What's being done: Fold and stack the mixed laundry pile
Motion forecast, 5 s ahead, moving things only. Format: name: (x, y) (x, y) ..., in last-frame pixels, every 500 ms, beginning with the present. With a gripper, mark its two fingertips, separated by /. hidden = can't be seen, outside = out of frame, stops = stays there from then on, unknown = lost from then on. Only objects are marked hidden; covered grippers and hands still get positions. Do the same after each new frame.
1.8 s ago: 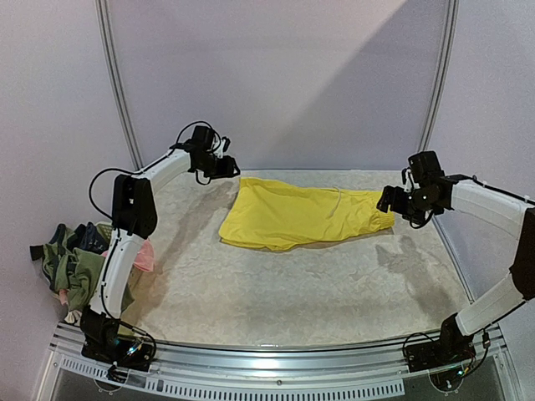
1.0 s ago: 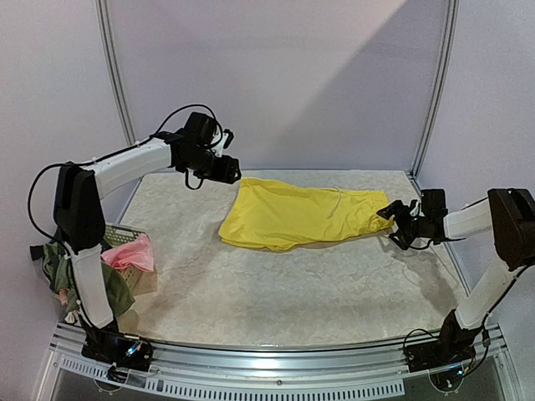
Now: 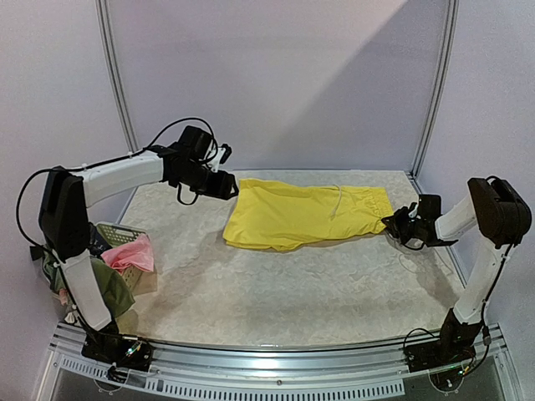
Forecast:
yellow shorts: (298, 214) (313, 214) (333, 215) (338, 214) (339, 212) (331, 217) (325, 218) (320, 219) stops
robot's left gripper: (221, 190)/(238, 193) (219, 201)/(235, 204) (216, 202)/(233, 205) (220, 215)/(236, 218) (223, 222)/(238, 225) (223, 223)/(238, 226) (223, 223)/(238, 226) (222, 218)/(237, 221) (248, 198)/(262, 200) (291, 202)/(303, 202) (292, 222)/(302, 222)
robot's right gripper: (384, 220)/(385, 222) (396, 213)/(397, 215) (420, 195)/(423, 197) (408, 167)/(412, 168) (363, 157)/(367, 157) (327, 179)/(331, 178) (311, 186)/(315, 185) (280, 207)/(298, 200) (309, 184)/(330, 182) (341, 193)/(355, 195) (344, 200)/(356, 203)

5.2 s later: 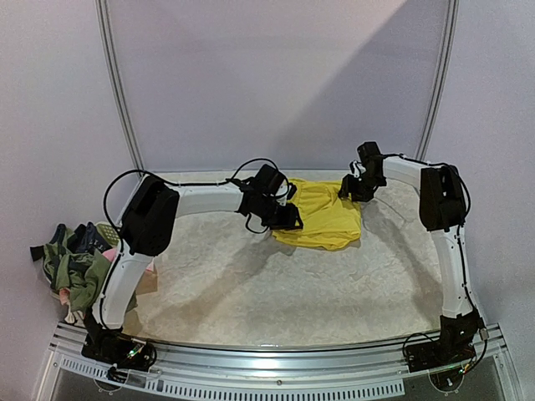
yellow shorts: (318, 214) (318, 214) (318, 214) (318, 214) (318, 214) (319, 214) (323, 208) (354, 209) (383, 216) stops
green printed tank top: (87, 277) (88, 277) (89, 277) (95, 279) (96, 280) (103, 283) (108, 287) stops
robot's left gripper: (292, 227)/(302, 227) (290, 211)/(303, 211) (269, 189)/(282, 190) (231, 198)/(252, 201) (207, 198)/(236, 203) (207, 195)/(235, 199) (208, 195)/(235, 199) (211, 195)/(237, 198) stops
robot's right gripper: (341, 195)/(354, 199) (339, 191)/(359, 194) (332, 199)/(353, 202) (345, 213)/(368, 223) (344, 216)/(363, 229) (346, 228)/(359, 237) (357, 220)/(357, 221) (398, 215)/(399, 215) (422, 219)/(431, 226) (394, 198)/(414, 207) (355, 205)/(375, 209)

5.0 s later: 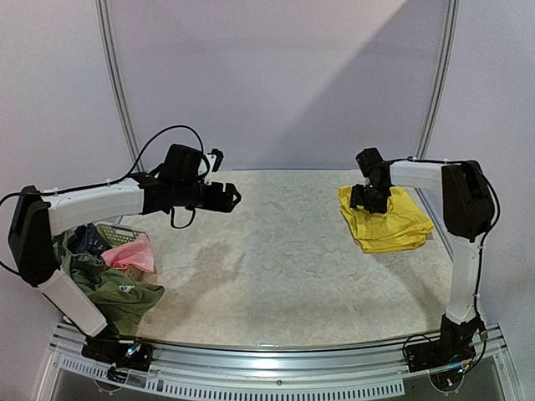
yellow shorts: (385, 216) (386, 207) (387, 201) stops
green printed tank top: (110, 288) (110, 288) (110, 288) (109, 288) (108, 288) (108, 288) (108, 288) (108, 288) (109, 284) (122, 266) (156, 236)
pink garment: (130, 254) (130, 254) (130, 254) (130, 254) (130, 254) (130, 254) (130, 254) (130, 254) (129, 256) (123, 265) (121, 270)
navy printed garment: (85, 249) (85, 249) (85, 249) (85, 249) (85, 249) (85, 249) (85, 249) (85, 249) (85, 249) (84, 251) (80, 261)
robot's left gripper: (214, 194)/(239, 198) (213, 195)/(238, 198) (213, 195)/(239, 198) (209, 195)/(235, 198) (186, 197)/(213, 199) (159, 232)/(187, 237) (153, 258)/(178, 269) (150, 284)/(168, 293) (155, 290)/(155, 290) (159, 203)/(159, 203) (178, 147)/(178, 147)
robot's right gripper: (355, 205)/(375, 209) (357, 198)/(375, 200) (357, 192)/(373, 193) (355, 189)/(373, 189) (350, 181)/(374, 180) (332, 187)/(357, 184) (324, 199)/(349, 196) (326, 203)/(350, 200) (326, 205)/(351, 202) (327, 203)/(352, 200) (338, 195)/(364, 193)

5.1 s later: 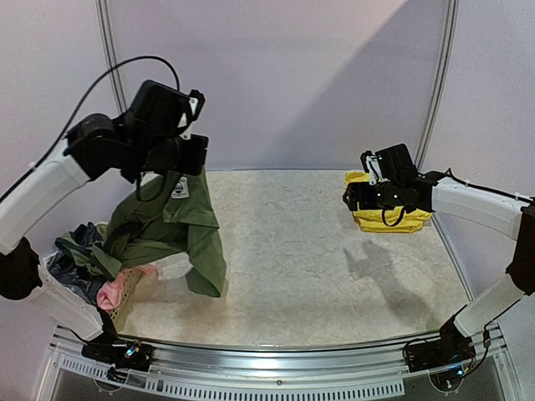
green printed tank top: (164, 230) (182, 251) (179, 256) (174, 262) (171, 265) (171, 265) (171, 265) (174, 264) (180, 265) stops
robot's left gripper: (201, 152)/(201, 152) (241, 188)/(241, 188) (221, 195)/(251, 201) (194, 200)/(223, 206) (189, 231)/(214, 239) (211, 247)/(228, 252) (223, 256)/(224, 257) (238, 250)/(238, 250) (275, 213)/(275, 213) (293, 197)/(296, 198) (201, 219)/(224, 226)
robot's right gripper: (343, 198)/(370, 197) (355, 202)/(381, 204) (346, 200)/(371, 202) (323, 213)/(346, 212) (279, 238)/(303, 230) (284, 243)/(308, 234) (288, 244)/(313, 235) (298, 244)/(324, 232) (319, 232)/(347, 220) (309, 234)/(333, 221) (269, 245)/(286, 234)

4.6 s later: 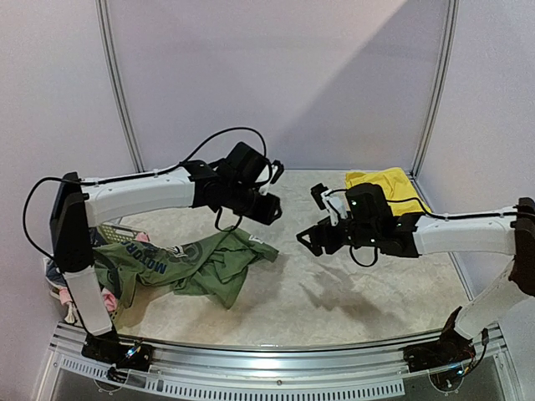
green printed tank top: (181, 265) (179, 265) (183, 263) (187, 262) (239, 269) (251, 269) (267, 267) (280, 265) (280, 266) (288, 262) (307, 251)
robot's left gripper: (268, 209)/(280, 214) (193, 224)/(215, 230) (186, 226)/(208, 232) (186, 225)/(206, 231) (197, 225)/(217, 232) (196, 251)/(214, 261) (196, 284)/(211, 295) (199, 301)/(215, 316) (204, 314)/(215, 326) (212, 299)/(213, 300) (188, 194)/(188, 194)
robot's right gripper: (298, 237)/(319, 225) (265, 248)/(281, 238) (268, 260)/(271, 258) (291, 229)/(292, 229) (358, 198)/(359, 198) (371, 197)/(372, 197) (385, 193)/(386, 192) (402, 195)/(403, 195) (403, 198)/(404, 198) (407, 200)/(408, 200) (420, 160)/(421, 161)

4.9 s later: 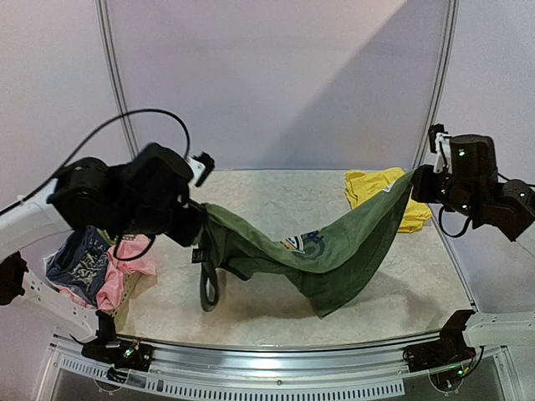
green printed tank top: (309, 249) (299, 261) (297, 267) (296, 267) (296, 267) (295, 267) (295, 267) (281, 235) (255, 201) (261, 197) (269, 214)
robot's left gripper: (203, 216)/(203, 216) (172, 233)/(172, 234) (181, 236)/(201, 242) (231, 242)/(243, 250) (242, 259)/(252, 265) (244, 258)/(250, 261) (242, 245)/(242, 245) (193, 182)/(193, 182) (146, 135)/(147, 135) (139, 68)/(140, 68) (202, 155)/(210, 154)
robot's right gripper: (411, 174)/(412, 175) (379, 183)/(380, 183) (366, 193)/(367, 193) (371, 195)/(372, 195) (370, 194)/(370, 194) (367, 196)/(368, 196) (365, 193)/(366, 193) (372, 161)/(373, 161) (385, 140)/(386, 140) (422, 77)/(423, 77) (335, 149)/(349, 150)

